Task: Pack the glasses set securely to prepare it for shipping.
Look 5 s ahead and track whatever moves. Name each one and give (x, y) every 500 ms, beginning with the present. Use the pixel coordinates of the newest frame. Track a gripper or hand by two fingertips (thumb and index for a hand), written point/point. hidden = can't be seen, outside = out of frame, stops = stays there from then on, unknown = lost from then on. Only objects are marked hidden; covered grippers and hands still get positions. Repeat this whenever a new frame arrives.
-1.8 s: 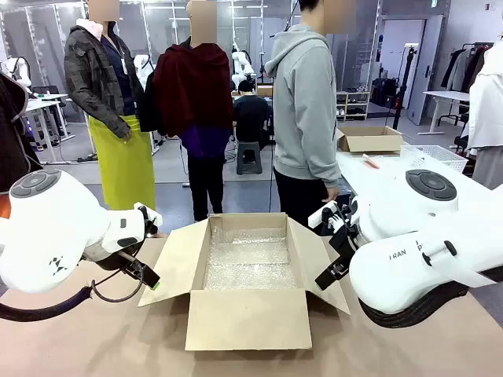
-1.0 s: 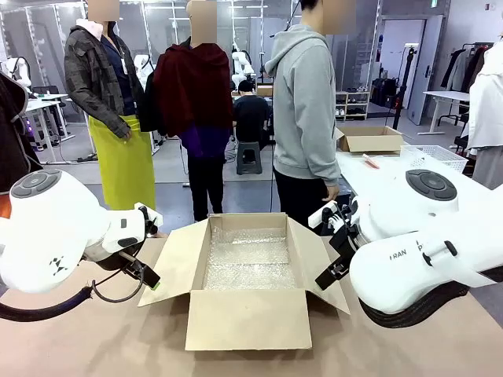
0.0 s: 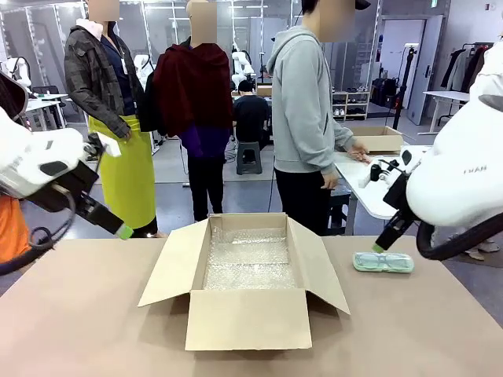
green glasses case: (383, 262) (383, 262) (383, 262) (383, 262) (383, 262) (383, 262) (383, 262) (383, 263) (383, 261) (383, 256) (381, 237)
pink glasses case: hidden hidden (358, 145) (355, 143) (351, 139) (347, 135) (341, 137) (336, 140) (338, 139) (346, 137) hidden
hand on the left: (332, 187)/(322, 188) (401, 145)/(409, 142) outside outside outside (355, 127)/(358, 134) (353, 130)/(352, 137) (349, 133)/(346, 142) (349, 135)/(351, 143) (356, 134)/(361, 141) (354, 137)/(356, 145)
hand on the right: (362, 159)/(370, 162) (353, 150)/(362, 154) outside outside outside (354, 128)/(360, 131) (349, 132)/(353, 136) (344, 136)/(347, 141) (345, 133)/(351, 139) (351, 129)/(359, 134) (350, 132)/(357, 139)
robot's left gripper: (129, 235)/(106, 219) (123, 218)/(102, 197) stops
robot's right gripper: (397, 227)/(379, 249) (399, 222)/(399, 248) (400, 224)/(404, 250) (393, 231)/(402, 254) (392, 238)/(401, 256) (387, 245)/(395, 261) (381, 256)/(390, 272) (381, 264)/(389, 279) (383, 267)/(387, 274) (380, 255)/(386, 266) (376, 227)/(383, 238)

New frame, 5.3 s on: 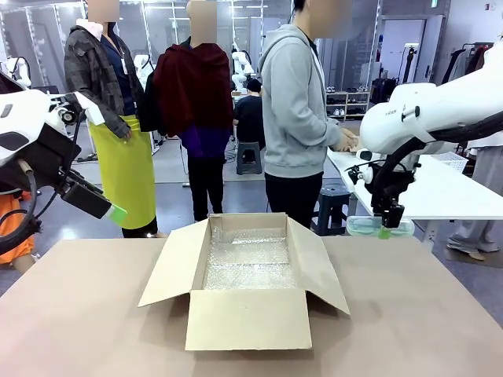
green glasses case: (380, 226) (380, 226) (307, 218) (259, 221) (255, 235) (251, 248) (249, 254) stops
hand on the left: (352, 139)/(354, 148) (343, 146)/(342, 155) outside (322, 161)/(324, 167) outside outside outside outside outside (323, 181)/(321, 189) (323, 181)/(321, 189)
hand on the right: (350, 134)/(356, 142) (347, 141)/(351, 149) (343, 152)/(343, 160) (332, 163)/(329, 167) (333, 155)/(333, 160) (334, 148)/(338, 154) outside outside outside (328, 181)/(324, 190) (328, 180)/(324, 190)
robot's right gripper: (377, 227)/(383, 238) (376, 227)/(383, 238) (306, 217)/(313, 228) (257, 222)/(261, 232) (250, 243)/(253, 253) (248, 248)/(251, 261) (245, 240)/(249, 254) (246, 241)/(250, 255) (246, 241)/(250, 255) (245, 228)/(248, 242) (260, 195)/(258, 209)

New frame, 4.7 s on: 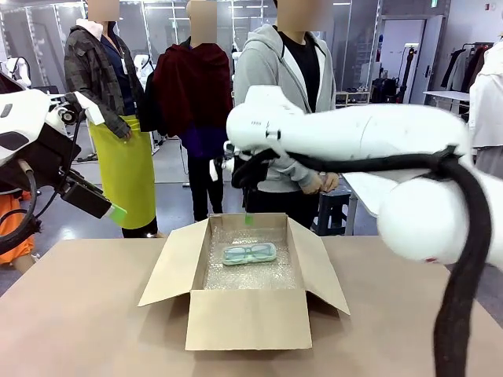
pink glasses case: (324, 179) (324, 179) (326, 179) (326, 181) (329, 190) (336, 200) (364, 223) (388, 264) (393, 272) stops
hand on the left: (323, 181)/(321, 189) (324, 181)/(321, 188) (327, 181)/(325, 188) (329, 184)/(327, 191) (332, 191)/(331, 200) (340, 200)/(339, 210) (373, 221)/(384, 233) (371, 272)/(400, 271) (372, 241)/(390, 238) (324, 220)/(325, 219) (342, 197)/(338, 202)
robot's right gripper: (246, 210)/(248, 224) (275, 196)/(271, 211) (331, 185)/(319, 200) (385, 205)/(366, 220) (410, 213)/(387, 229) (410, 213)/(388, 229) (410, 213)/(388, 229) (410, 213)/(388, 229) (418, 211)/(398, 228) (427, 207)/(423, 229) (413, 210)/(423, 232)

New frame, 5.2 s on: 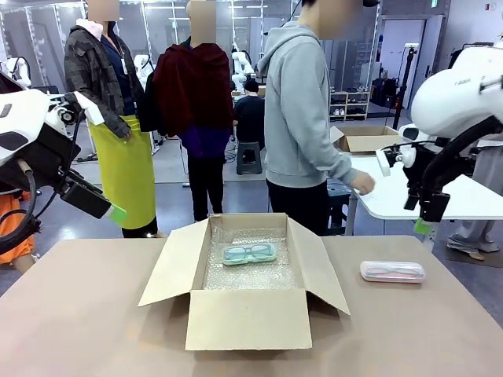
pink glasses case: (393, 272) (393, 272) (393, 272) (393, 272) (393, 272) (393, 272) (393, 271) (396, 260) (400, 247) (401, 248) (395, 242)
clear bubble wrap sheet: (385, 177) (385, 177) (379, 177) (368, 176) (359, 167) (375, 170) (381, 176) (380, 177) (377, 177) stops
hand on the left: (371, 185)/(367, 193) (387, 204)/(395, 214) (371, 194)/(377, 202) (355, 182)/(360, 191) (346, 159)/(344, 169) (375, 174)/(373, 184) outside outside (387, 186)/(385, 194) (385, 186)/(384, 194) (383, 181)/(379, 189)
hand on the right: outside outside (353, 166)/(364, 168) (343, 164)/(351, 165) (339, 144)/(346, 144) (366, 151)/(375, 152) (386, 165)/(393, 166) (382, 156)/(389, 157) (373, 141)/(382, 141) (354, 137)/(359, 134) outside
robot's right gripper: (411, 211)/(420, 232) (399, 231)/(407, 250) (398, 245)/(406, 263) (396, 248)/(405, 266) (392, 263)/(403, 282) (391, 270)/(401, 289) (392, 275)/(397, 286) (393, 269)/(400, 282) (397, 249)/(406, 262) (398, 251)/(407, 264) (388, 241)/(397, 255)

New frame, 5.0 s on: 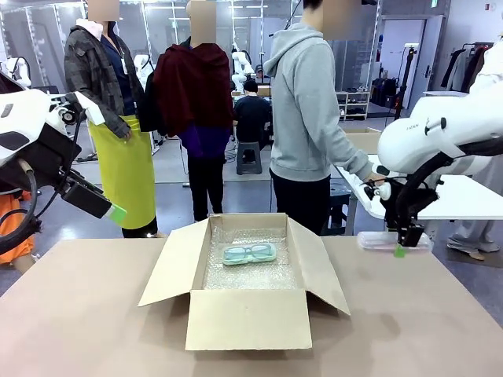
pink glasses case: (395, 242) (326, 226) (268, 236) (255, 254) (253, 268) (253, 273) stops
shallow brown cardboard box: (362, 141) hidden (373, 161) (379, 164) (384, 164) hidden hidden hidden hidden (385, 163) (385, 163)
clear bubble wrap sheet: (376, 177) (378, 175) (405, 170) (410, 153) (396, 117) (379, 98) hidden hidden hidden hidden hidden
hand on the left: (383, 181)/(379, 189) (411, 157)/(416, 162) outside outside (400, 72)/(401, 78) (395, 60)/(398, 64) outside outside outside outside outside
robot's right gripper: (388, 241)/(397, 255) (327, 222)/(334, 236) (262, 234)/(265, 248) (256, 252)/(257, 265) (255, 269)/(255, 282) (255, 266)/(256, 285) (254, 262)/(254, 281) (254, 263)/(255, 282) (254, 263)/(254, 282) (254, 249)/(253, 268) (279, 216)/(272, 234)

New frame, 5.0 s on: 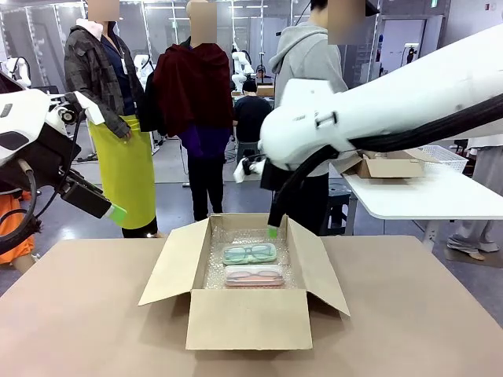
hand on the left: outside outside outside (372, 154)/(378, 154) (376, 153)/(386, 150) (372, 176)/(387, 170) stops
robot's left gripper: (122, 217)/(102, 196) (122, 217)/(102, 196) (122, 217)/(102, 196) (122, 217)/(102, 196) (122, 217)/(101, 197) (125, 218)/(104, 216) (132, 220)/(115, 237) (139, 227)/(126, 248) (138, 228)/(124, 248) (141, 239)/(132, 262) (151, 248)/(144, 271)
robot's right gripper: (279, 216)/(272, 234) (331, 203)/(316, 219) (388, 216)/(369, 231) (396, 216)/(376, 231) stops

